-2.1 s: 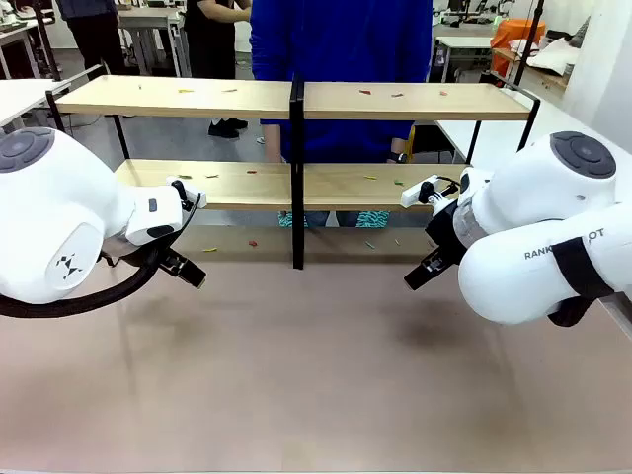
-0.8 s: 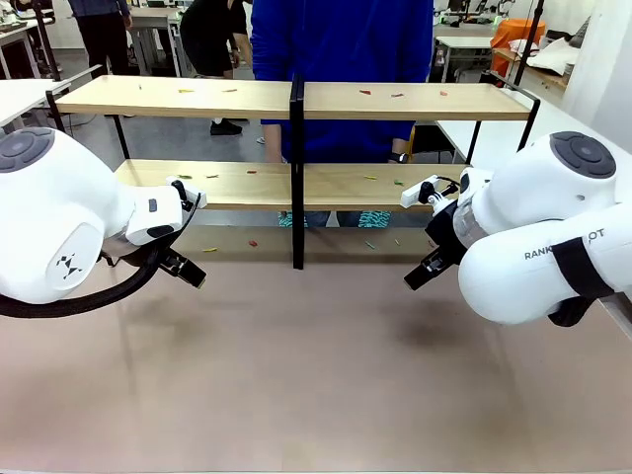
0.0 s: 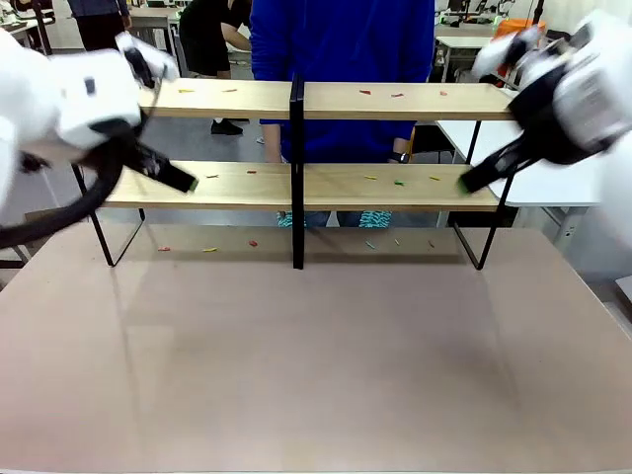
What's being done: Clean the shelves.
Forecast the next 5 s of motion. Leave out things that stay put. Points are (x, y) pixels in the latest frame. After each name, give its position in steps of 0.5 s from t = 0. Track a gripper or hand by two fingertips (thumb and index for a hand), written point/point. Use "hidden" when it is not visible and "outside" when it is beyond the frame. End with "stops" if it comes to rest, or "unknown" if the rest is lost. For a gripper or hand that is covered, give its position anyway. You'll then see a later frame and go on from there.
turquoise microfiber duster: (374, 215) (374, 215) (369, 210) (338, 115) (311, 8) hidden hidden hidden (386, 7) (393, 19) (395, 28)
hand on the right: (381, 192)/(386, 202) (381, 192)/(386, 202) (378, 178)/(379, 191) (363, 97)/(356, 110) (325, 15)/(335, 38) (364, 0)/(365, 3) (364, 0)/(366, 4) (376, 3)/(357, 12) (404, 16)/(361, 28) (411, 33)/(369, 43) (413, 43)/(376, 48)
robot's left gripper: (196, 185)/(152, 157) (199, 155)/(151, 122) (211, 117)/(160, 105) (199, 100)/(145, 97) (214, 114)/(159, 106) stops
robot's right gripper: (512, 160)/(462, 184) (545, 132)/(485, 153) (533, 131)/(474, 145) (522, 141)/(464, 154) (518, 145)/(461, 158) (516, 147)/(460, 160) (515, 107)/(452, 118) (520, 97)/(451, 103) (522, 99)/(453, 105) (525, 105)/(457, 109) (518, 117)/(459, 110)

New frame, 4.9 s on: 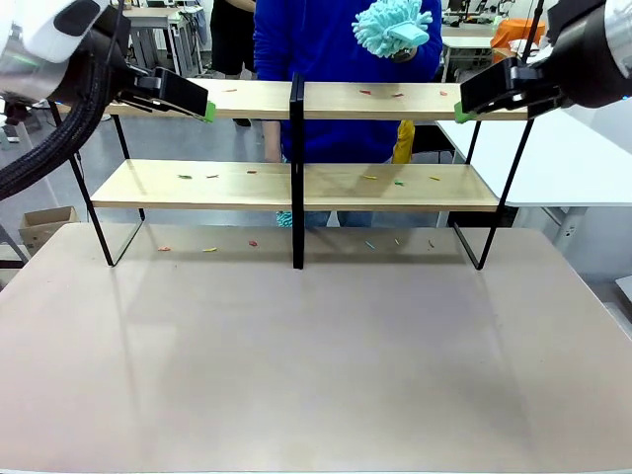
turquoise microfiber duster: (395, 28) (395, 29) (395, 31) (397, 32) (398, 32) (398, 33) (411, 35) (447, 39) (504, 44) (594, 51) (630, 45)
turquoise microfiber duster: (290, 215) (290, 215) (290, 215) (290, 215) (290, 215) (290, 215) (293, 216) (299, 217) (295, 219) (278, 225) (273, 227)
hand on the left: (283, 190)/(278, 199) (283, 190)/(278, 199) (283, 190)/(278, 199) (283, 190)/(278, 199) (283, 190)/(278, 199) (283, 190)/(278, 199) (286, 190)/(280, 200) (292, 191)/(286, 201) (289, 199)/(283, 208) (275, 217)/(267, 225) (270, 222)/(262, 230)
hand on the right: (413, 42)/(375, 47) (414, 43)/(377, 48) (415, 44)/(377, 49) (415, 44)/(379, 49) (415, 45)/(379, 50) (414, 46)/(379, 51) (404, 68)/(380, 75) (384, 123)/(383, 136) (376, 171)/(388, 185) (387, 208)/(396, 219) (394, 218)/(400, 226)
robot's right gripper: (524, 112)/(459, 112) (501, 118)/(461, 88) (460, 88)/(434, 40) (411, 69)/(397, 13) (406, 58)/(395, 15) (405, 49)/(399, 24) (402, 49)/(400, 41) (415, 50)/(413, 43) (616, 67)/(614, 61) outside outside

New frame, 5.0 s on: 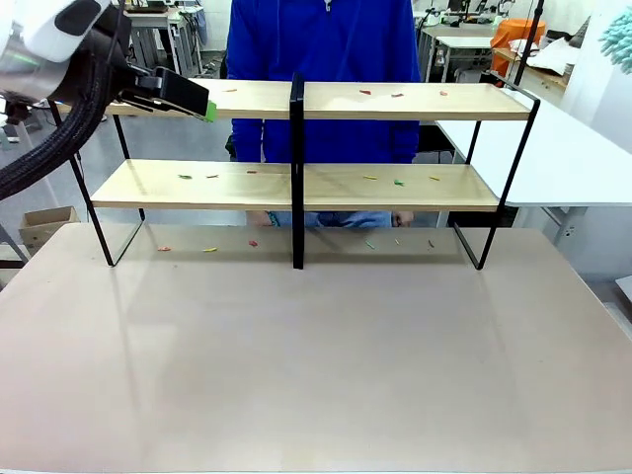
turquoise microfiber duster: (630, 45) (630, 45) (624, 117) (576, 159) (528, 201) (487, 218) (459, 198) (432, 186) (408, 188) (419, 191) (444, 188)
turquoise microfiber duster: (273, 227) (309, 192) (361, 169) (317, 122) (273, 75) (224, 48) (171, 49) (136, 66) (131, 106) (152, 40) (205, 74)
thin multicolored scrap: (229, 91) (229, 91) (229, 91) (229, 91) (229, 91) (229, 91) hidden hidden (99, 339) (103, 340) (105, 341)
hand on the left: (270, 222)/(262, 230) (287, 163)/(279, 173) (334, 159)/(327, 170) (301, 104)/(291, 113) (268, 50)/(255, 56) (248, 17)/(234, 22) outside outside outside outside outside
hand on the right: (394, 218)/(400, 226) (351, 210)/(357, 222) (361, 157)/(367, 169) (373, 166)/(378, 178) (384, 175)/(389, 188) (391, 181)/(396, 194) outside outside outside outside outside
robot's right gripper: outside outside outside outside (603, 268)/(598, 269) (522, 239)/(517, 240) (500, 230)/(496, 230) (452, 213)/(448, 212) (429, 219)/(424, 218) (445, 220)/(440, 218) (478, 220)/(472, 218)

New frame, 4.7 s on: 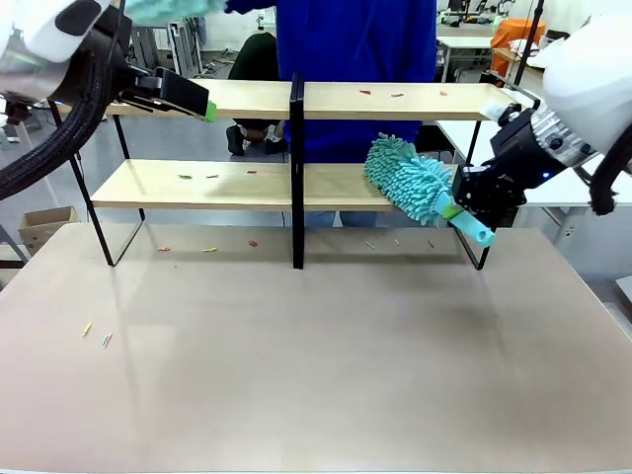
turquoise microfiber duster: (428, 192) (454, 186) (475, 184) (472, 194) (607, 181) hidden (630, 10) (630, 10) (630, 16) (621, 44) (619, 52)
turquoise microfiber duster: (163, 3) (234, 121) (290, 215) hidden hidden (278, 215) (336, 177) (393, 62) (333, 24) (359, 54) (384, 58)
dark red scrap: (397, 96) (397, 96) (397, 96) (397, 96) (397, 96) (397, 96) (397, 96) (397, 96) (397, 96) (397, 96) (410, 121)
orange-pink scrap: (443, 94) (443, 94) (443, 94) (443, 94) (443, 94) (443, 94) (443, 94) (443, 94) (443, 94) (443, 94) (456, 119)
hand on the left: outside outside (287, 187)/(281, 197) (278, 215)/(272, 223) (273, 219)/(267, 228) (271, 185)/(264, 195) (314, 156)/(308, 165) (367, 65)/(362, 73) (354, 21)/(352, 36) (379, 20)/(380, 38) (393, 27)/(391, 40)
robot's right gripper: (451, 219)/(446, 217) (503, 220)/(496, 218) (487, 212)/(480, 210) (497, 222)/(492, 220) outside outside outside outside outside outside outside

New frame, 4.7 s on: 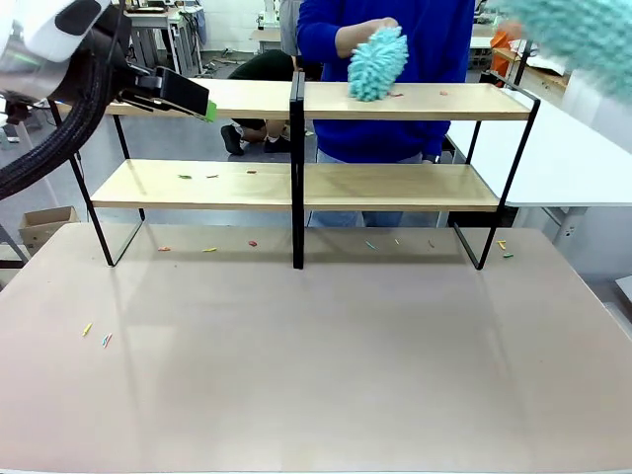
turquoise microfiber duster: (617, 54) (620, 51) (623, 48) (626, 45) (629, 41) (630, 82) (561, 250) (456, 350) (350, 324) (308, 305) (292, 289)
turquoise microfiber duster: (379, 57) (387, 59) (395, 61) (403, 63) (411, 65) (379, 143) (315, 208) (281, 228) hidden (302, 194) (323, 164)
dark red scrap: (397, 96) (419, 138) (442, 180) (464, 221) (486, 263) (500, 288) (500, 288) (500, 288) hidden (500, 288) hidden
orange-pink scrap: (443, 94) (464, 136) (485, 179) (507, 221) (528, 264) (540, 289) (540, 289) (540, 289) hidden hidden hidden
hand on the left: (395, 22)/(393, 35) (391, 31)/(389, 44) (388, 40)/(386, 53) (384, 49)/(382, 62) (380, 59)/(378, 71) (352, 122)/(347, 133) (305, 188)/(299, 197) (279, 216)/(273, 224) (279, 205)/(272, 213) (297, 166)/(290, 175) (325, 139)/(318, 147)
robot's right gripper: outside outside outside outside outside outside outside (601, 370)/(606, 378) (396, 320)/(394, 326) (371, 319)/(368, 325) (327, 306)/(322, 310)

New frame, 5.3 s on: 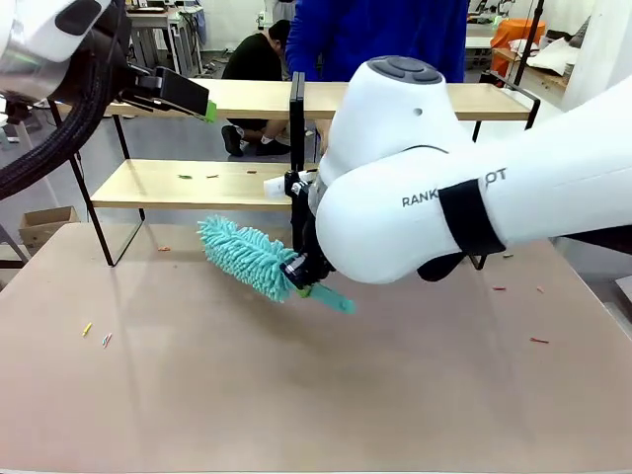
turquoise microfiber duster: (274, 269) (270, 263) (262, 259) (240, 260) (218, 258) (195, 257) (196, 266) (208, 274) (243, 267) (295, 269) (296, 281)
turquoise microfiber duster: hidden hidden hidden (425, 210) (446, 211) (439, 211) (432, 204) (403, 194) (399, 197) (434, 206) (440, 200)
orange-pink scrap: (164, 249) (164, 249) (164, 249) (164, 249) (161, 250) (149, 253) (138, 258) hidden hidden (117, 287) (117, 287)
yellow scrap: (209, 250) (209, 250) (209, 250) (209, 250) hidden hidden hidden hidden (133, 307) stops
hand on the left: (331, 143)/(324, 152) outside outside (412, 157)/(402, 166) (420, 155)/(411, 165) outside outside outside outside outside outside
robot's right gripper: (307, 289)/(301, 292) (302, 281)/(295, 282) (280, 290)/(274, 291) (257, 288)/(251, 289) (235, 286)/(228, 287) (218, 279)/(212, 280) (231, 275)/(227, 277) (278, 286)/(276, 288) (302, 250)/(301, 251) (373, 276)/(373, 277) (374, 283)/(374, 285)

